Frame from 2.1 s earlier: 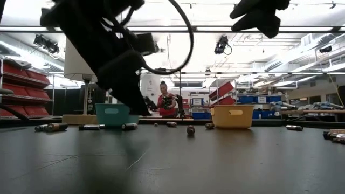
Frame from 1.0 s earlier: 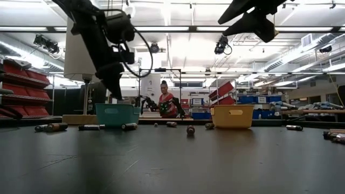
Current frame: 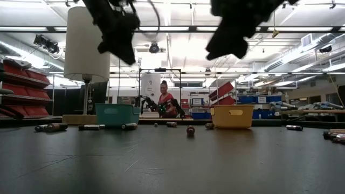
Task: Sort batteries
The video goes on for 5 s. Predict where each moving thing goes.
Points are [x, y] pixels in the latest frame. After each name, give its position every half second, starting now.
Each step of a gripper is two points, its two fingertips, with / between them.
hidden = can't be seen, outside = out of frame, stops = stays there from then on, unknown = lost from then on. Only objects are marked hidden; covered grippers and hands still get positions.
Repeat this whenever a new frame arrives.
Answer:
black and copper battery: [129, 127] [129, 127] [129, 127] [129, 127] [129, 127] [129, 127] [129, 127] [129, 127] [130, 127] [132, 127] [139, 127]
left gripper: [135, 61]/[131, 65] [130, 44]/[125, 47] [130, 41]/[125, 45] [130, 51]/[126, 54] [120, 60]/[116, 64] [114, 79]/[109, 84] [135, 90]/[127, 97] [148, 106]/[134, 110] [149, 118]/[131, 120] [146, 124]/[128, 127] [146, 128]/[134, 128]
right gripper: [206, 50]/[207, 59] [175, 77]/[181, 83] [168, 101]/[173, 104] [169, 103]/[174, 107] [164, 85]/[168, 89] [154, 60]/[160, 66] [183, 21]/[186, 30] [209, 4]/[210, 15] [218, 2]/[218, 14] [217, 1]/[218, 13] [221, 1]/[221, 12]

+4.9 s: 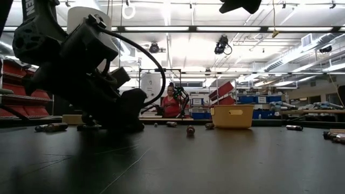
black and copper battery: [136, 127] [149, 125] [172, 100] [186, 86] hidden hidden hidden hidden hidden hidden hidden
slim black and silver battery: [87, 128] [88, 128] [80, 128] [78, 128] [79, 128] [79, 128] [82, 128] stops
left gripper: [143, 128]/[132, 129] [155, 127]/[143, 127] [178, 100]/[168, 102] [202, 86]/[192, 89] [223, 86]/[213, 90] [244, 86]/[234, 91] [213, 69]/[205, 73] [173, 51]/[168, 55] [144, 38]/[140, 44] [138, 36]/[133, 41] [136, 35]/[132, 41]
right gripper: [220, 1]/[220, 12] [223, 2]/[224, 14] [230, 19]/[231, 28] [233, 22]/[235, 31] [236, 14]/[239, 22] [239, 5]/[243, 14] [258, 4]/[256, 16] outside outside outside outside

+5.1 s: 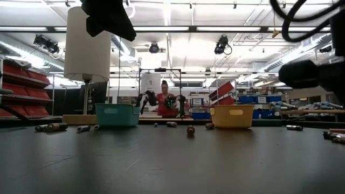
silver battery: [343, 139] [343, 140] [315, 139] [236, 138] [178, 133] [145, 132] [112, 130] [105, 130] [103, 130] [102, 130] [112, 130]
dark battery: [339, 137] [339, 137] [319, 133] [264, 106] [233, 100] hidden hidden hidden hidden hidden hidden
left gripper: [136, 36]/[132, 41] [136, 36]/[132, 41] [134, 37]/[129, 43] [128, 42]/[123, 47] [123, 46]/[118, 51] [119, 46]/[114, 51] [115, 46]/[110, 52] [115, 45]/[110, 50] [116, 43]/[112, 48] [118, 41]/[113, 46] [118, 40]/[114, 46]
right gripper: outside outside [308, 132]/[327, 140] [256, 105]/[266, 109] [226, 101]/[233, 103] [227, 105]/[232, 106] [227, 108]/[231, 109] [226, 109]/[231, 110] [226, 109]/[230, 110] [225, 109]/[230, 110] [231, 119]/[237, 120]

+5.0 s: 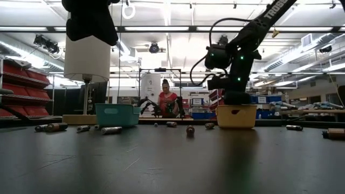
silver battery: [112, 130] [120, 130] [130, 131] [138, 132] [146, 132] [141, 131] [126, 119] hidden hidden hidden hidden
left gripper: [118, 40]/[114, 46] [118, 40]/[114, 46] [121, 50]/[115, 56] [141, 89]/[130, 97] [158, 123]/[138, 127] [152, 133]/[142, 133] [133, 120]/[125, 121] [126, 82]/[120, 82] [128, 88]/[121, 89] [130, 93]/[121, 95] [86, 95]/[81, 93]
right gripper: [231, 119]/[237, 120] [225, 101]/[229, 102] [223, 52]/[224, 56] [220, 22]/[220, 29] [224, 20]/[224, 26] [226, 17]/[227, 23] [226, 16]/[227, 22] [215, 13]/[217, 18] stops

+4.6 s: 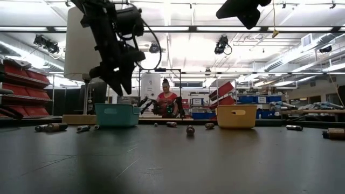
black and copper battery: [57, 127] [57, 127] [57, 127] [57, 127] [61, 127] [71, 127] [80, 127] [83, 128] stops
slim black and silver battery: [43, 128] [43, 128] [43, 128] [43, 128] [42, 128] [41, 128] [40, 128] [39, 128] [41, 128] [55, 128] [51, 128]
slim silver battery: [52, 128] [52, 128] [52, 128] [52, 128] [52, 128] [51, 128] [52, 128] [57, 128] [55, 128] [63, 128] [76, 129]
left gripper: [130, 94]/[121, 96] [75, 95]/[71, 92] [47, 90]/[42, 88] [51, 103]/[44, 107] [58, 119]/[44, 120] [58, 128]/[40, 125] [53, 131]/[38, 128] [43, 133]/[31, 130] [40, 132]/[31, 130] [43, 132]/[38, 130] [47, 131]/[43, 127]
right gripper: [216, 14]/[218, 18] [216, 12]/[218, 16] [216, 8]/[218, 12] [209, 9]/[208, 17] [202, 16]/[202, 23] [198, 18]/[200, 24] [199, 17]/[200, 22] [199, 13]/[199, 18] stops

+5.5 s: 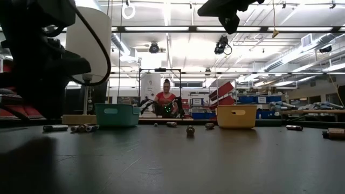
slim black and silver battery: [92, 128] [92, 128] [92, 128] [92, 128] [92, 128] [92, 128] [92, 128] [92, 128] [96, 128] [102, 128] [102, 128]
black and copper battery: [86, 128] [86, 128] [86, 128] [86, 128] [86, 128] [86, 128] [86, 128] [86, 128] [90, 128] [96, 128] [95, 128]
slim black and silver battery: [56, 128] [59, 128] [69, 128] [71, 128] [68, 128] [67, 128] [68, 128] [68, 128] [70, 128] [74, 128] [74, 128]
left gripper: [58, 120]/[50, 119] [64, 131]/[53, 129] [75, 125]/[68, 126] [83, 104]/[77, 105] [97, 81]/[93, 84] [80, 106]/[75, 110] [78, 105]/[72, 110] [77, 111]/[69, 116] [77, 120]/[68, 124] [79, 125]/[70, 130] [79, 125]/[70, 130]
right gripper: [197, 11]/[199, 16] [198, 10]/[200, 14] [199, 7]/[201, 12] [199, 7]/[202, 12] [200, 4]/[202, 9] [201, 0]/[204, 4] [201, 0]/[203, 2] stops

